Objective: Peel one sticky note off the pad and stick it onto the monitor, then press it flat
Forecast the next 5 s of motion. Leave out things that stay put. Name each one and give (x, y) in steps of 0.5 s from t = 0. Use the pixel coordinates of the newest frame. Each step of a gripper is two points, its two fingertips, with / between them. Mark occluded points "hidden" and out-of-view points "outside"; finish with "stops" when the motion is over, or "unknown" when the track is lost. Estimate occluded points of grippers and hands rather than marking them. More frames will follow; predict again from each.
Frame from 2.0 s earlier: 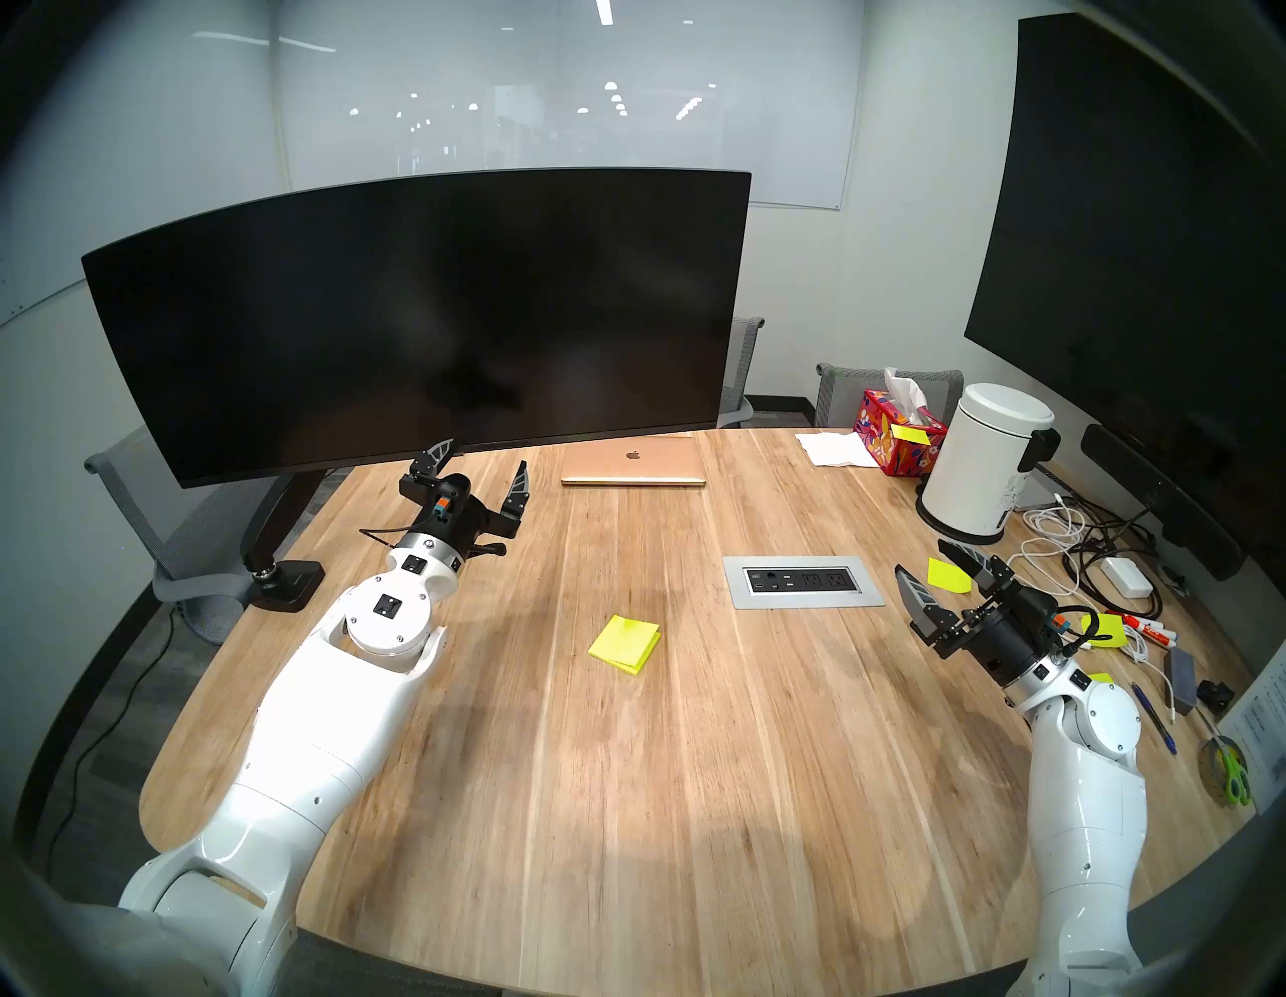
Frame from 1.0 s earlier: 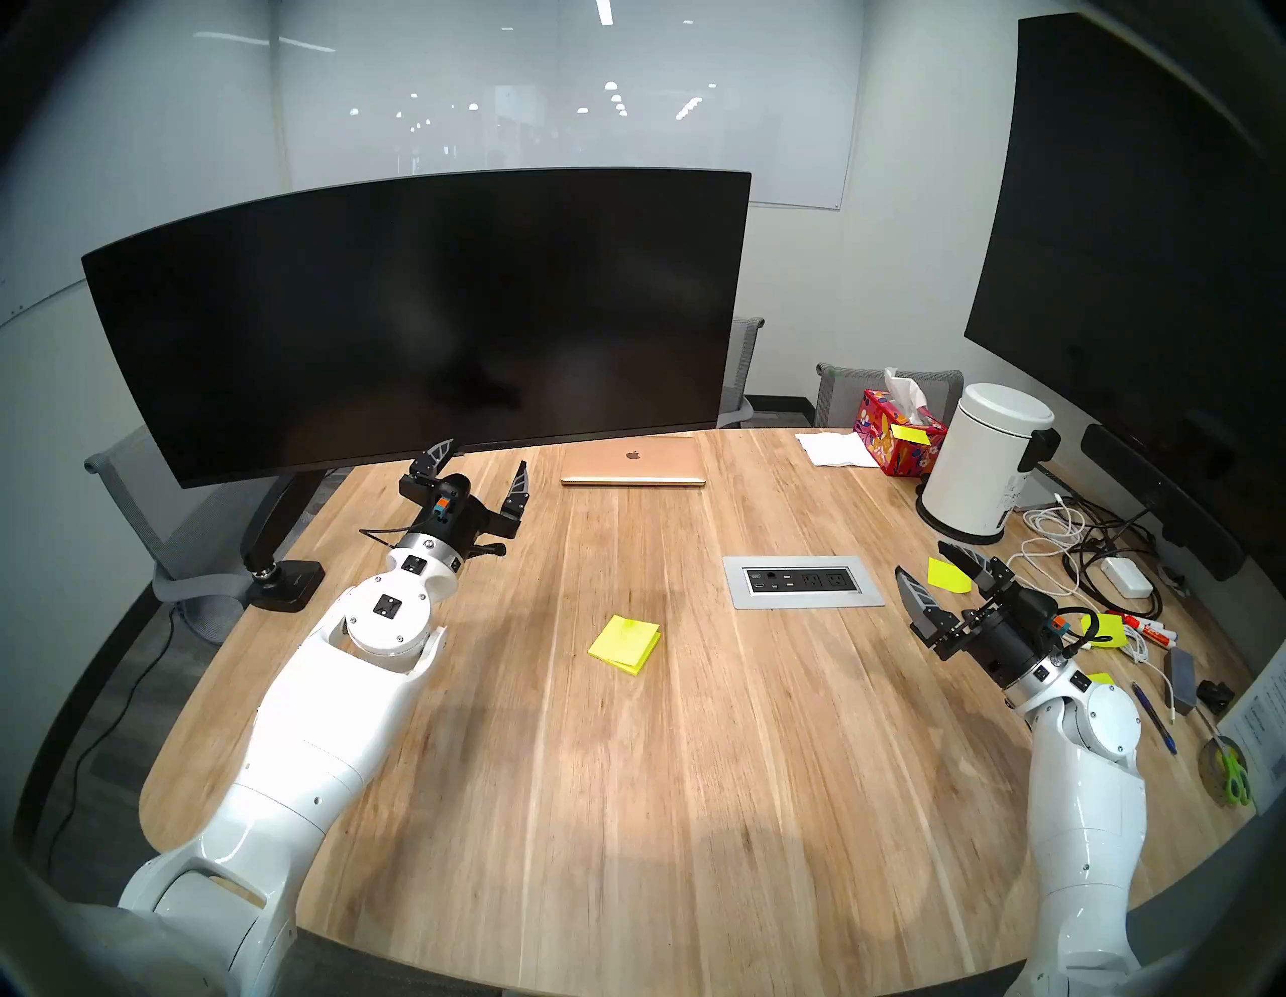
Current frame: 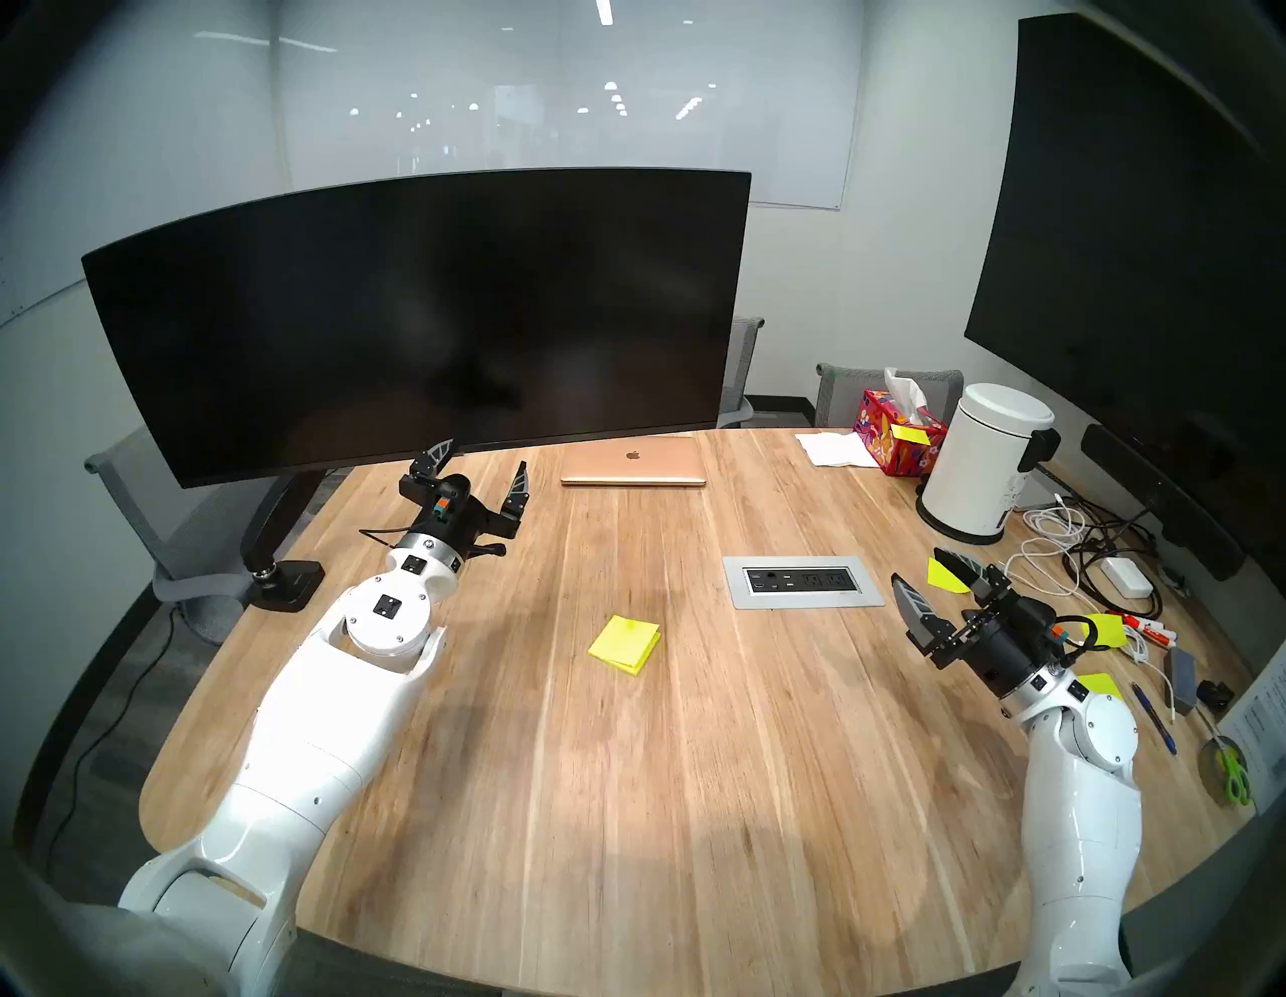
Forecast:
robot's right gripper: (930, 550)/(890, 577) (911, 559)/(867, 590) (883, 557)/(838, 594) (865, 558)/(821, 593) (860, 551)/(816, 586) (827, 555)/(784, 598) (795, 567)/(752, 613) (789, 569)/(743, 609) (761, 569)/(716, 612) (741, 566)/(696, 609) (720, 567)/(676, 613)

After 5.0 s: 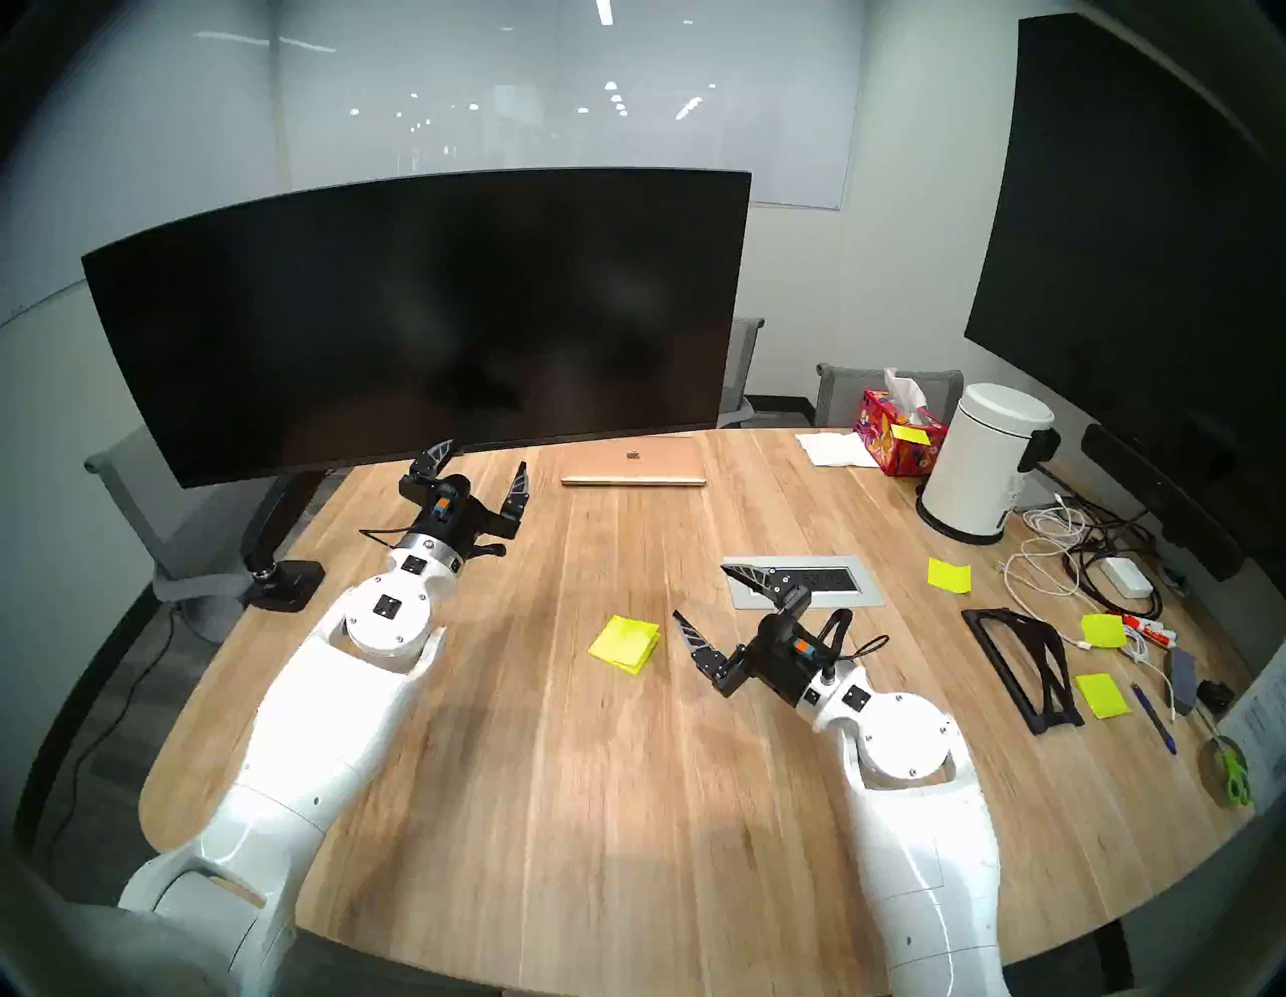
robot's right gripper: (720, 567)/(676, 613) (710, 577)/(672, 629) (698, 581)/(666, 636) (697, 570)/(669, 629) (687, 574)/(666, 635) (679, 573)/(660, 635) (677, 575)/(660, 637) (678, 577)/(665, 638) (670, 576)/(660, 636) (665, 583)/(661, 642) (658, 584)/(656, 641)

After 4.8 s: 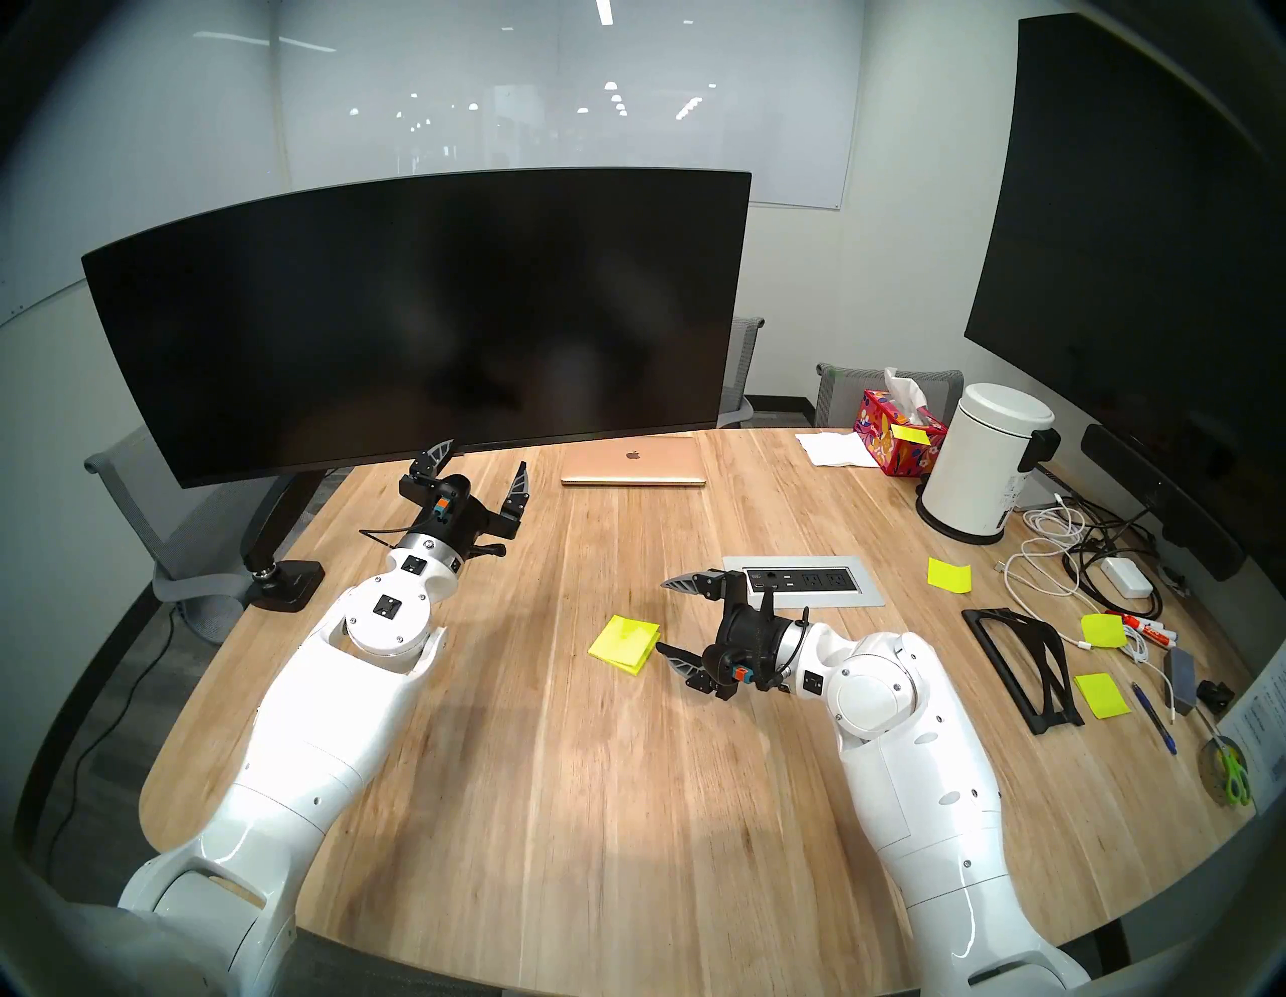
robot's right gripper: (661, 583)/(658, 641) (653, 590)/(653, 647) (651, 590)/(652, 645) (652, 592)/(655, 646) (645, 600)/(651, 652) (640, 601)/(646, 652) (632, 599)/(637, 650) (634, 618)/(634, 620) (644, 615)/(644, 617) (651, 591)/(654, 643) (655, 589)/(657, 641)

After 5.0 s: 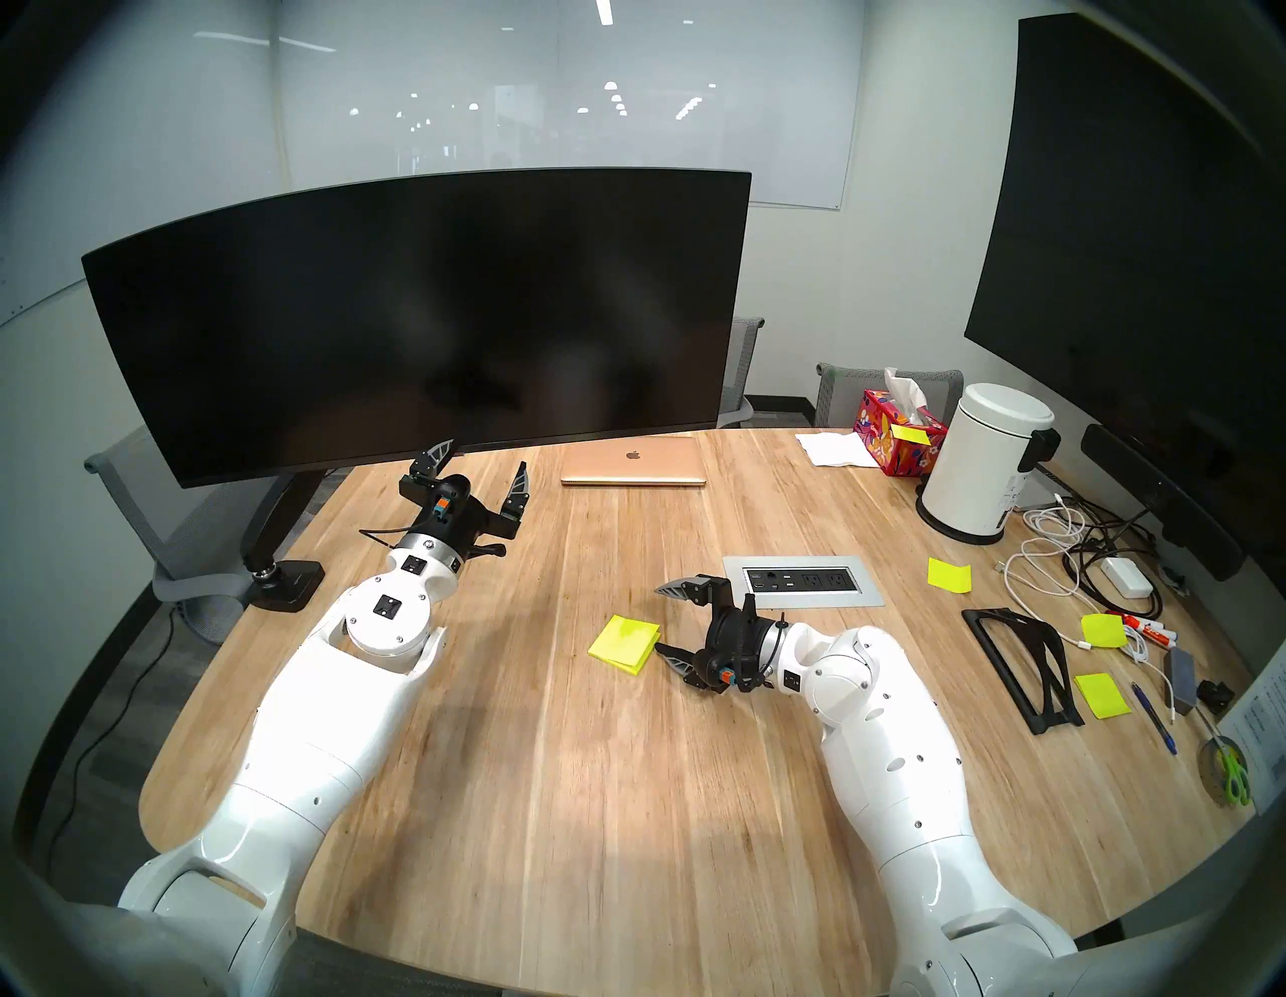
robot's left gripper: (464, 436)/(521, 459) (464, 436)/(521, 459) (464, 436)/(521, 459) (464, 436)/(521, 459) (464, 436)/(521, 459) (464, 436)/(521, 459) (464, 436)/(521, 459) (464, 436)/(521, 459) (473, 440)/(528, 466) (487, 455)/(543, 485) (494, 472)/(549, 505)
robot's right gripper: (655, 589)/(657, 641) (641, 590)/(644, 642) (634, 588)/(636, 640) (628, 584)/(630, 635) (629, 603)/(631, 626) (633, 611)/(633, 613) stops

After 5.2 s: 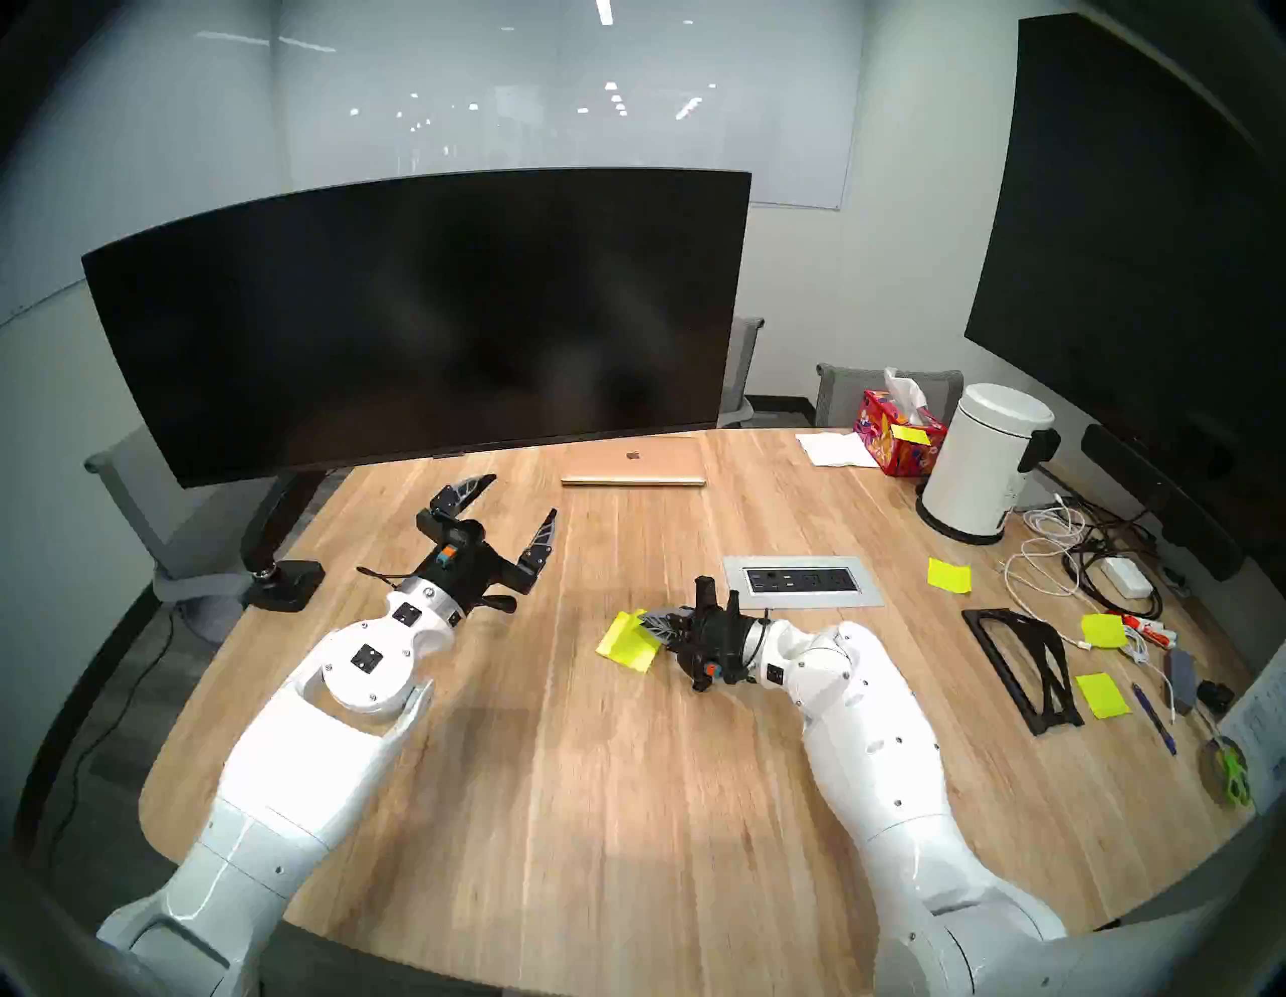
robot's left gripper: (498, 474)/(552, 507) (510, 487)/(563, 522) (512, 489)/(566, 525) (532, 503)/(555, 519) (543, 529)/(545, 530) (557, 522)/(559, 524) (567, 514)/(569, 515) (552, 533)/(554, 535) (562, 551)/(564, 553) (564, 570)/(566, 572) (564, 585)/(566, 587)

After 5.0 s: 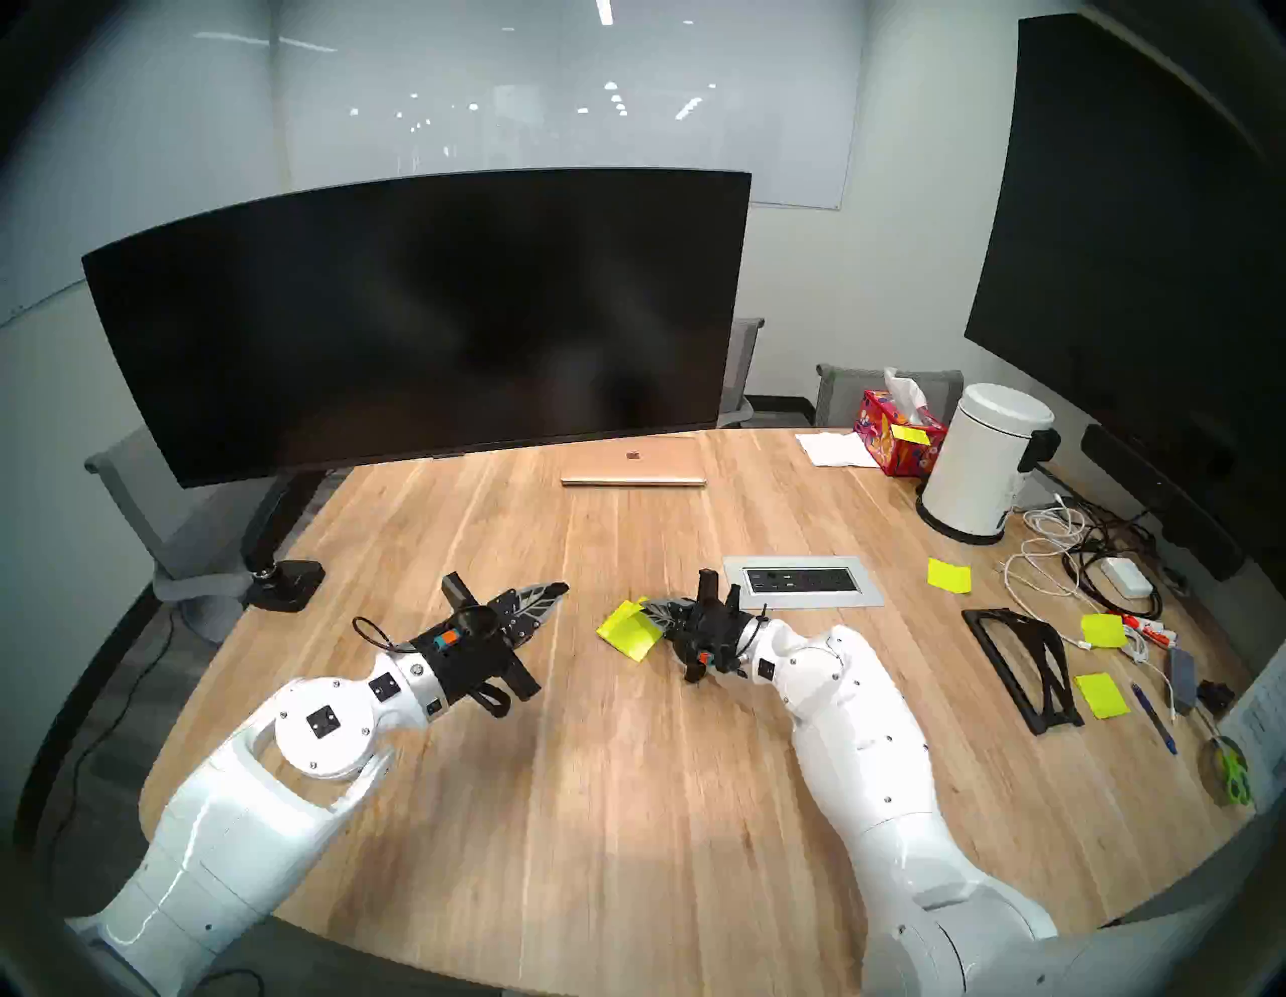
robot's left gripper: (564, 585)/(566, 587) (567, 600)/(569, 602) (586, 612)/(588, 614) (597, 620)/(599, 622) (607, 632)/(609, 634) (608, 635)/(610, 637) (614, 639)/(615, 641) (620, 637)/(622, 639) stops

